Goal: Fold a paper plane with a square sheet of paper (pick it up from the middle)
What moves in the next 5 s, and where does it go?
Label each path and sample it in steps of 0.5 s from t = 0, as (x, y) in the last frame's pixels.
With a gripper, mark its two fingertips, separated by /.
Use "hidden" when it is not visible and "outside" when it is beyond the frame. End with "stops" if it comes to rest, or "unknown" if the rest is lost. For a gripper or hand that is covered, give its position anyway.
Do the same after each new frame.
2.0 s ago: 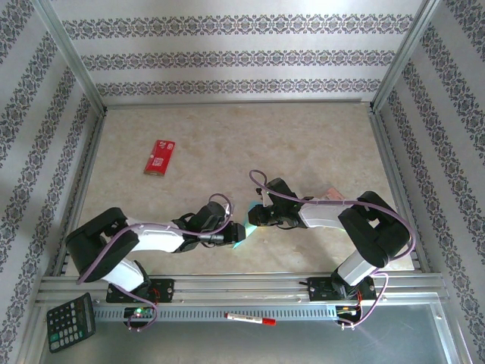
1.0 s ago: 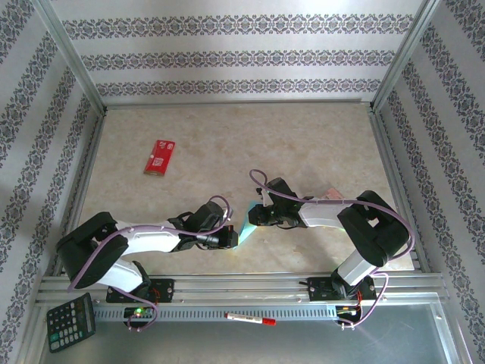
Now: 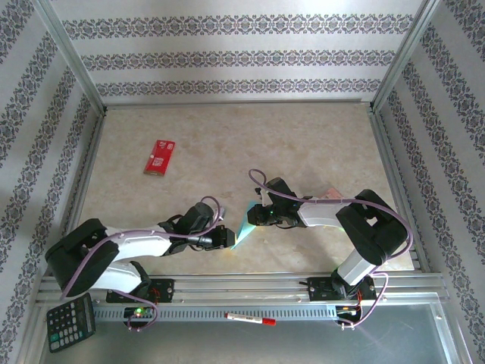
robot's left gripper: (233, 242)/(236, 241) (231, 245)/(238, 244) (234, 245)/(237, 245) (233, 245)/(234, 245) (228, 241)/(233, 241) (241, 240)/(241, 240) (243, 241)/(243, 241) (242, 238)/(242, 238) (240, 240)/(240, 240) stops

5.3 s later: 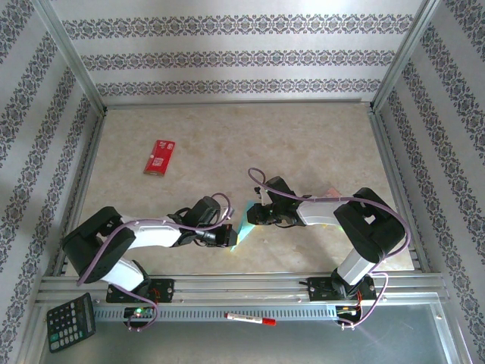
robot's left gripper: (238, 242)/(238, 242) (237, 244)/(237, 244) (235, 244)/(235, 244) (234, 245)/(234, 245) (231, 248)/(231, 248) (227, 250)/(227, 250) (238, 245)/(238, 245) stops
robot's right gripper: (248, 219)/(250, 219) (248, 218)/(250, 218) (248, 218)/(250, 218) (248, 218)/(250, 218) (248, 218)/(250, 218) (248, 218)/(250, 218) (248, 218)/(250, 218) (248, 218)/(250, 218) (247, 218)/(250, 218) (248, 215)/(252, 216) (244, 236)/(246, 236)

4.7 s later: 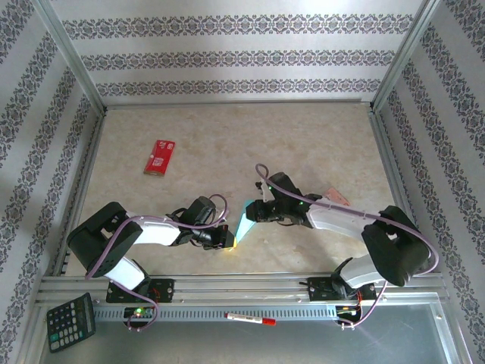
robot's right gripper: (246, 215)/(249, 215) (241, 238)/(242, 238) (239, 237)/(240, 237) (236, 237)/(238, 237) (237, 236)/(238, 236) (243, 227)/(244, 227) (251, 217)/(252, 217) (261, 201)/(262, 202) (244, 225)/(246, 225) (237, 235)/(238, 236) (243, 226)/(244, 227)

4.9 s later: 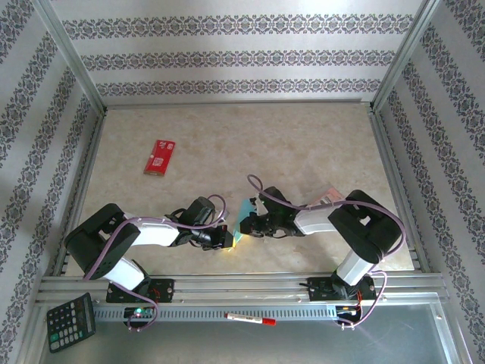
turquoise folded paper plane: (246, 219) (246, 219) (245, 219) (242, 219) (242, 220) (245, 221) (238, 217) (230, 212) (240, 215) stops
robot's left gripper: (234, 246)/(234, 246) (234, 246)/(234, 246) (233, 246)/(233, 246) (217, 219)/(225, 215) (199, 211)/(207, 206) (199, 214)/(208, 209) (200, 215)/(209, 210) (195, 214)/(205, 207) (215, 222)/(228, 215) (229, 215)/(237, 212) (232, 216)/(233, 215)
robot's right gripper: (240, 231)/(241, 231) (254, 211)/(254, 212) (270, 196)/(271, 197) (251, 207)/(262, 209) (234, 217)/(253, 217) (245, 219)/(259, 219) (253, 218)/(253, 218) (236, 206)/(236, 206) (245, 215)/(245, 215) stops

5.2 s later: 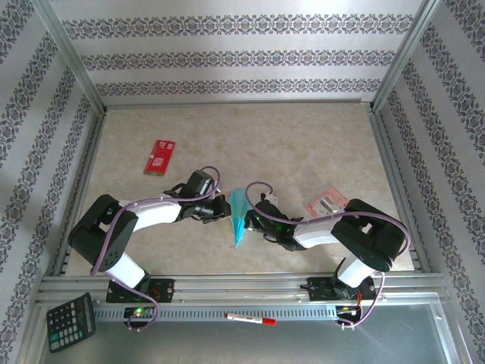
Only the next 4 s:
robot's left gripper: (231, 214)/(231, 214) (227, 214)/(227, 214) (226, 215)/(227, 214) (225, 215)/(232, 212) (201, 187)/(214, 181) (137, 167)/(164, 160) (138, 174)/(164, 171) (142, 172)/(168, 171) (141, 171)/(167, 170)
robot's right gripper: (248, 216)/(248, 216) (253, 212)/(253, 212) (253, 213)/(254, 213) (250, 209)/(255, 212) (280, 180)/(291, 185) (329, 167)/(356, 175) (330, 169)/(357, 176) (320, 166)/(346, 170) (317, 164)/(343, 166)

